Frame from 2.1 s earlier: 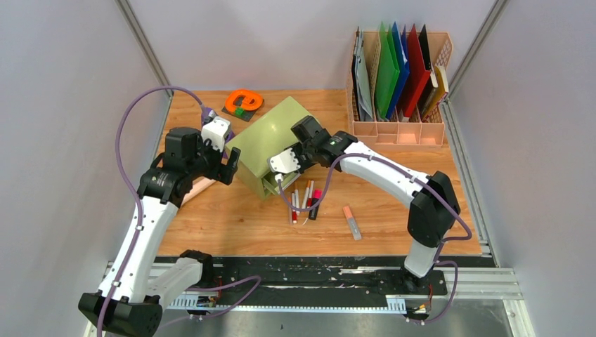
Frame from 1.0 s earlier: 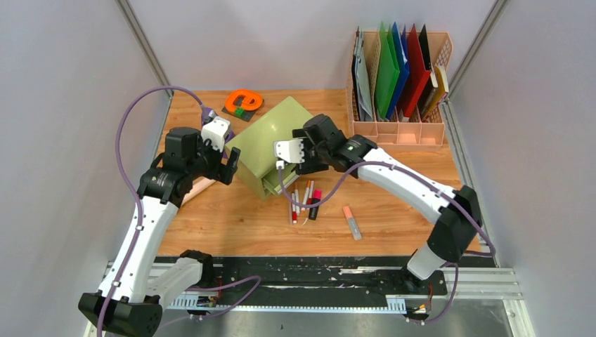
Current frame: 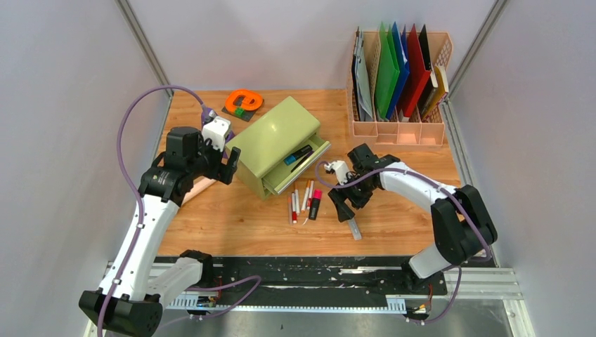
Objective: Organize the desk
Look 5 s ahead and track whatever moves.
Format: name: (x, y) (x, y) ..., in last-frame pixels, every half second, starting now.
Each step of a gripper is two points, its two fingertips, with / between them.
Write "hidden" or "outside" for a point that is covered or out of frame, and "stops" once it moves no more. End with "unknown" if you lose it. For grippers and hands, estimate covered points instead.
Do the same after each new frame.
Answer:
grey highlighter with orange cap: (352, 222) (352, 222) (367, 210) hidden hidden hidden hidden hidden hidden (295, 162) (295, 162)
robot's right gripper: (340, 220)/(352, 207) (345, 222)/(352, 212) (357, 210)/(359, 204) (337, 149)/(338, 141) (306, 145)/(305, 138) (297, 153)/(295, 147) (296, 164)/(293, 158) (296, 164)/(293, 157) (297, 165)/(292, 146) (313, 172)/(327, 146) (320, 200)/(337, 187)

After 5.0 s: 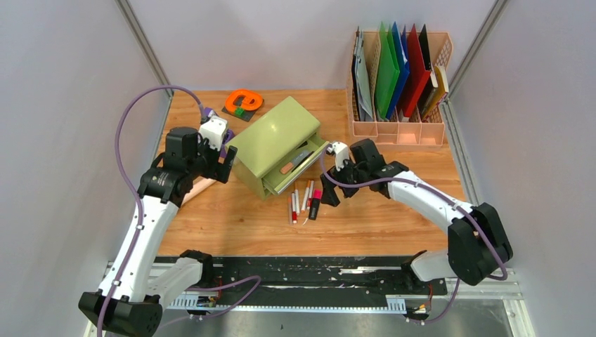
black highlighter with pink cap: (315, 205) (315, 205) (315, 205) (316, 204) (326, 197) (332, 191) (338, 182) hidden hidden hidden hidden
robot's right gripper: (321, 201)/(338, 187) (307, 206)/(324, 193) (307, 213)/(324, 199) (310, 211)/(326, 197) (324, 202)/(334, 195) (334, 196)/(340, 193) (339, 186)/(343, 180) (320, 151)/(321, 143) (307, 154)/(305, 146) (304, 159)/(302, 152) (305, 162)/(300, 143)

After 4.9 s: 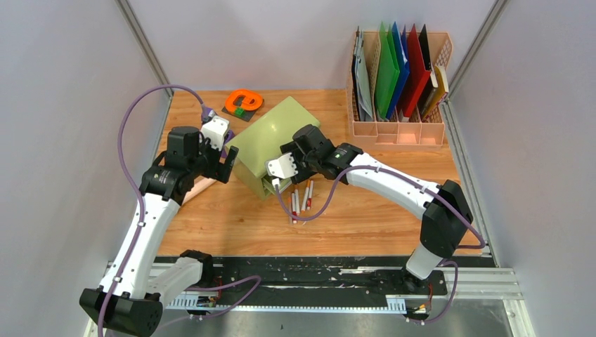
robot's left gripper: (204, 155)/(231, 166) (204, 155)/(231, 166) (204, 155)/(230, 166) (203, 154)/(230, 166) (203, 154)/(230, 166) (203, 154)/(230, 166) (206, 153)/(232, 165) (217, 134)/(242, 146) (226, 120)/(251, 130) (231, 120)/(255, 129) (231, 119)/(255, 127)
robot's right gripper: (306, 162)/(300, 144) (306, 158)/(307, 138) (322, 167)/(332, 152) (309, 175)/(317, 165) (298, 164)/(306, 155) (289, 162)/(299, 153) (291, 163)/(305, 152) (299, 165)/(311, 163) (297, 168)/(306, 172) (294, 163)/(300, 167) (293, 160)/(296, 165)

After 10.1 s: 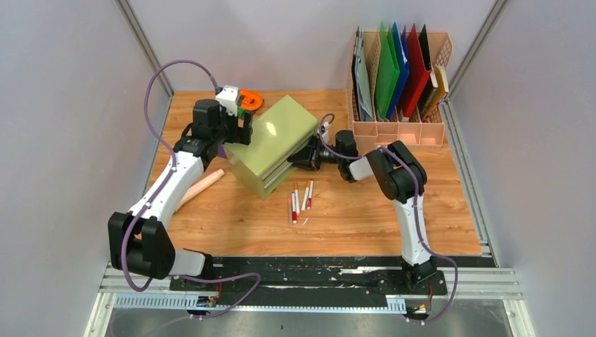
robot's left gripper: (225, 124)/(250, 130) (224, 123)/(250, 127) (259, 117)/(281, 134) (280, 126)/(298, 146) (279, 124)/(297, 143) (277, 122)/(295, 141) (276, 121)/(295, 140) (276, 122)/(294, 141) (267, 120)/(285, 139) (260, 120)/(279, 138) (251, 125)/(271, 143)
robot's right gripper: (289, 159)/(290, 162) (291, 161)/(292, 163) (292, 159)/(293, 162) (292, 159)/(293, 162) (294, 160)/(295, 162) (300, 162)/(302, 164) (303, 164)/(305, 167) (301, 165)/(305, 169) (307, 167)/(312, 167) (302, 195)/(310, 189) (304, 199)/(313, 192)

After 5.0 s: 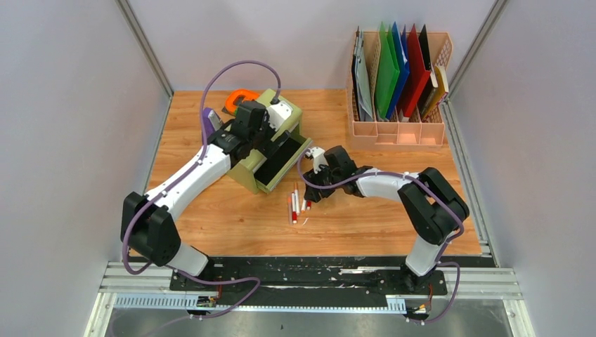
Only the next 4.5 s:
white marker with orange tip: (305, 196) (306, 195) (314, 193) (319, 190) (321, 191) (321, 191) (321, 192) (315, 185) (307, 174) (299, 164)
white marker with red cap: (310, 195) (310, 195) (319, 195) (327, 190) stops
robot's left gripper: (252, 125)/(272, 143) (247, 121)/(268, 140) (247, 123)/(268, 142) (245, 124)/(266, 143) (244, 123)/(265, 142) (243, 124)/(265, 142) (242, 125)/(263, 143) (241, 125)/(263, 144) (237, 125)/(260, 143) (232, 118)/(257, 135)
robot's right gripper: (305, 198)/(314, 191) (306, 196)/(312, 190) (314, 196)/(321, 189) (325, 196)/(332, 190) (323, 194)/(329, 187) (319, 194)/(324, 188) (320, 197)/(323, 192) (316, 197)/(318, 195) (312, 192)/(314, 190) (303, 172)/(305, 170)

